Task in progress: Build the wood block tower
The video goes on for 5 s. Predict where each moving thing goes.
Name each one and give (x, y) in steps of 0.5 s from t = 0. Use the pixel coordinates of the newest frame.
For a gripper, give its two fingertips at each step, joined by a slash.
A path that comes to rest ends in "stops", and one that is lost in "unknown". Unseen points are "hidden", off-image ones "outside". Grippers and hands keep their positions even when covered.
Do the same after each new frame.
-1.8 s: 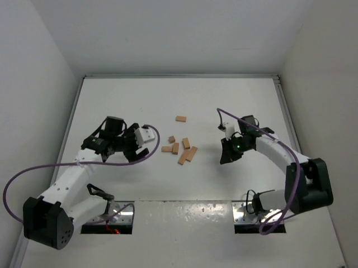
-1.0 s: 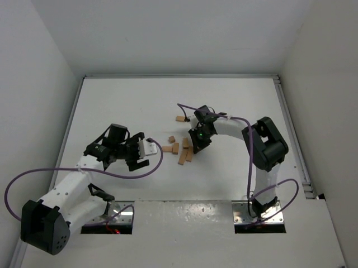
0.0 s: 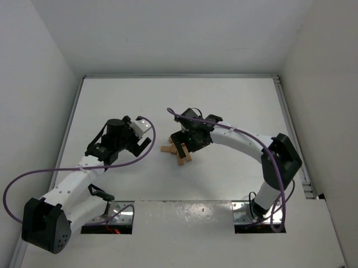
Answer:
long wood block: (180, 157) (180, 157) (180, 157) (181, 157) (188, 158) (200, 151) (190, 143) (181, 141) stops
long wood block: (186, 153) (186, 153) (186, 153) (187, 154) (193, 156) (205, 150) (195, 142) (186, 141) stops
short wood block: (185, 142) hidden hidden hidden hidden (185, 142) (177, 143) (170, 143) stops
flat wood block: (166, 149) (166, 149) (166, 149) (165, 149) (163, 149) (163, 149) (159, 149) stops
robot's left gripper: (131, 130)/(144, 144) (124, 125)/(140, 137) (123, 127)/(139, 140) (124, 128)/(140, 141) (124, 129)/(141, 141) (126, 128)/(142, 141) stops
robot's right gripper: (182, 156)/(198, 148) (180, 161)/(197, 152) (177, 163)/(194, 154) (181, 159)/(190, 155) (188, 162)/(197, 159) (204, 152)/(213, 151) (190, 144)/(198, 143) (176, 143)/(185, 143) (181, 144)/(189, 144) (183, 144)/(191, 143) (179, 145)/(195, 143)

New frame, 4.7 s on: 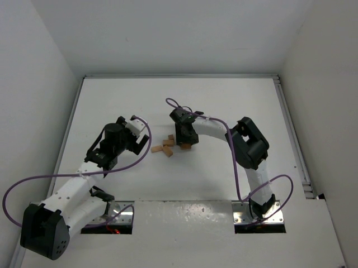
robot's left gripper: (127, 128)/(143, 140) (127, 128)/(143, 140) (130, 127)/(144, 140) (150, 140)/(148, 155) (162, 159)/(161, 160) (167, 161)/(167, 162) (171, 158)/(170, 159) (170, 158)/(169, 159) (169, 158)/(168, 160) (171, 156)/(170, 158) (171, 153)/(169, 158)
robot's right gripper: (182, 144)/(192, 143) (178, 146)/(195, 144) (179, 140)/(197, 133) (216, 126)/(229, 127) (222, 125)/(231, 127) (221, 123)/(230, 125) stops

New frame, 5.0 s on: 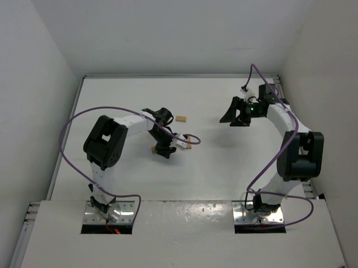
short wood block: hidden (169, 141) (169, 141) (169, 141) (169, 141) hidden hidden hidden (168, 120) (170, 135) (178, 152)
short wood block: hidden (169, 146) (169, 146) (169, 146) (169, 146) (170, 148) hidden hidden hidden (173, 152) (179, 157)
robot's left gripper: (172, 152)/(169, 158) (168, 125)/(165, 143) (165, 131)/(165, 148) (167, 135)/(166, 151) (169, 138)/(169, 152) (171, 142)/(171, 151) (162, 132)/(164, 141) (155, 126)/(161, 132) (158, 122)/(166, 128) (169, 133)/(176, 140) (180, 151)/(180, 162)
robot's right gripper: (221, 121)/(230, 125) (220, 120)/(229, 124) (220, 121)/(229, 125) (220, 120)/(229, 124) (220, 120)/(229, 124) (219, 119)/(228, 124) (217, 120)/(226, 126) (217, 121)/(226, 126) (214, 125)/(223, 128) (211, 130)/(221, 126) (214, 152)/(215, 135)

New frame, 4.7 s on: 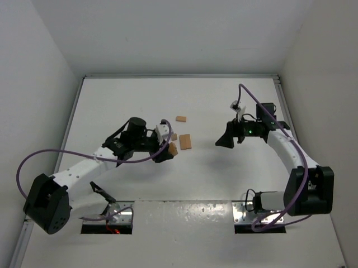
short wood block: (171, 147) (184, 155) (199, 157) (206, 161) hidden (196, 139) (190, 139) (189, 138) stops
short wood block: (173, 152) (183, 161) (198, 163) (203, 166) hidden hidden (183, 138) stops
robot's left gripper: (170, 147)/(174, 156) (185, 158)/(183, 169) (199, 158)/(196, 168) (205, 160)/(202, 170) (192, 138)/(199, 146) (189, 136)/(200, 138) (184, 139)/(194, 140) (183, 137)/(193, 138) (182, 138)/(192, 138) (180, 137)/(190, 137) (180, 140)/(189, 140)
robot's right gripper: (215, 143)/(223, 135) (216, 165)/(216, 146) (222, 173)/(224, 152) (229, 164)/(238, 148) (230, 155)/(240, 146) (227, 150)/(237, 142) (224, 146)/(235, 139) (224, 141)/(236, 135) stops

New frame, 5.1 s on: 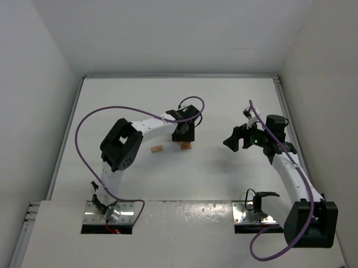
robot's left gripper: (180, 141)/(189, 141) (180, 140)/(189, 141) (179, 141)/(191, 141) (179, 141)/(195, 141) (177, 129)/(196, 130) (159, 130)/(161, 130) (173, 146)/(174, 146) (174, 147)/(176, 147) stops
robot's right gripper: (224, 141)/(236, 134) (223, 142)/(235, 134) (223, 142)/(235, 134) (223, 142)/(235, 134) (223, 142)/(235, 135) (222, 137)/(230, 135) (213, 139)/(222, 140) (212, 133)/(222, 135) (211, 135)/(220, 137) stops

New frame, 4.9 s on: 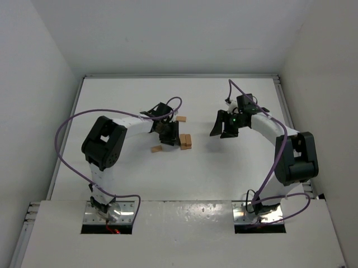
robot's left gripper: (174, 145)/(179, 144) (164, 147)/(168, 147) (167, 138)/(172, 138) (169, 113)/(172, 115) (176, 116)/(178, 118) (179, 123)/(181, 126) (182, 125)/(184, 129) (181, 125)/(183, 130) (180, 128)/(182, 134) stops
robot's right gripper: (211, 135)/(220, 137) (206, 138)/(207, 138) (202, 137)/(203, 137) (208, 132)/(209, 131) (207, 133)/(207, 133) (210, 131)/(211, 131) (212, 130)/(213, 130) stops

